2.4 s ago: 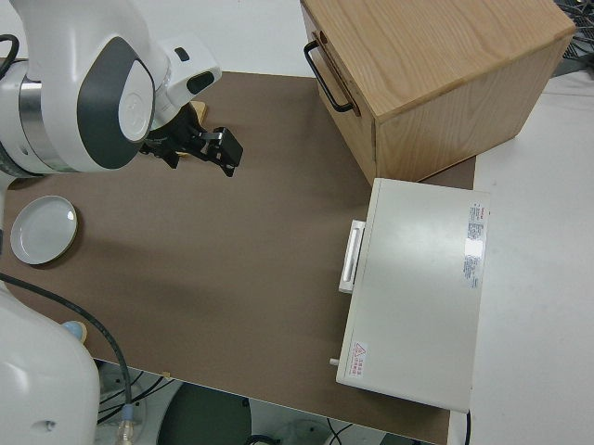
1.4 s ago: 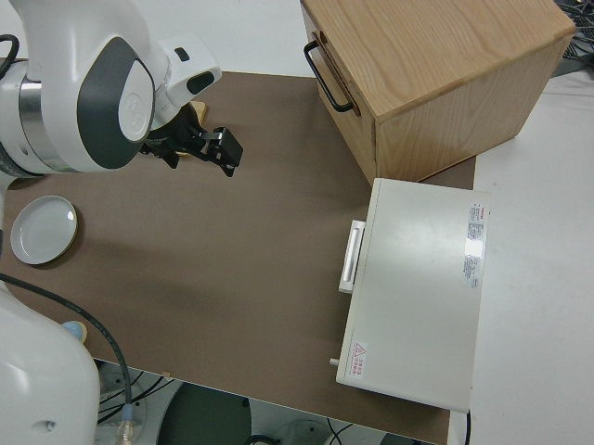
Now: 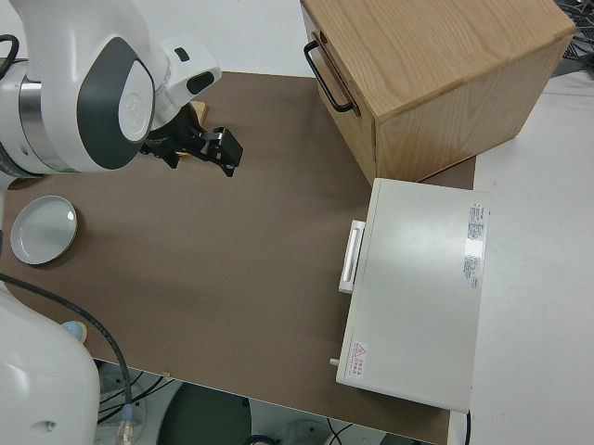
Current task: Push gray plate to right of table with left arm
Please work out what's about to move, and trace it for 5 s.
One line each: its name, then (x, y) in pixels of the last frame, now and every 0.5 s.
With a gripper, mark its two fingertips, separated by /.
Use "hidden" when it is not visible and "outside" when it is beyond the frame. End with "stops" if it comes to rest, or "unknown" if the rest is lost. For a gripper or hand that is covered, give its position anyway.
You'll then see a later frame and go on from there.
gray plate: (44, 230) (44, 230) (44, 230) (44, 230) (45, 230) (48, 232) (51, 233) (60, 236) (77, 241) (94, 246) (115, 252)
left gripper: outside outside (18, 213)/(16, 215) (25, 223)/(22, 226) (29, 230)/(26, 233) (29, 232)/(26, 234) (29, 234)/(26, 236) (36, 237)/(33, 240) (51, 243)/(49, 246) (68, 249)/(66, 253) (88, 257)/(86, 260)

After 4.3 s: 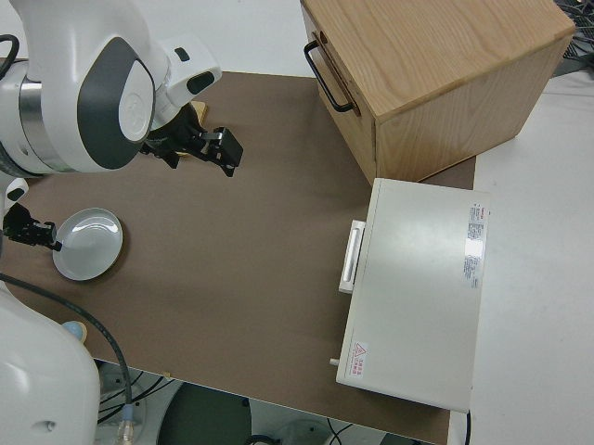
gray plate: (87, 244) (108, 250) (130, 255) (154, 258) (179, 261) (187, 261) stops
left gripper: (61, 247)/(59, 250) (81, 254)/(79, 258) (101, 261)/(100, 265) (125, 264)/(123, 268) (148, 268)/(147, 272) (158, 269)/(156, 273) (152, 262)/(142, 268) (142, 252)/(123, 262) (133, 242)/(103, 256) outside outside

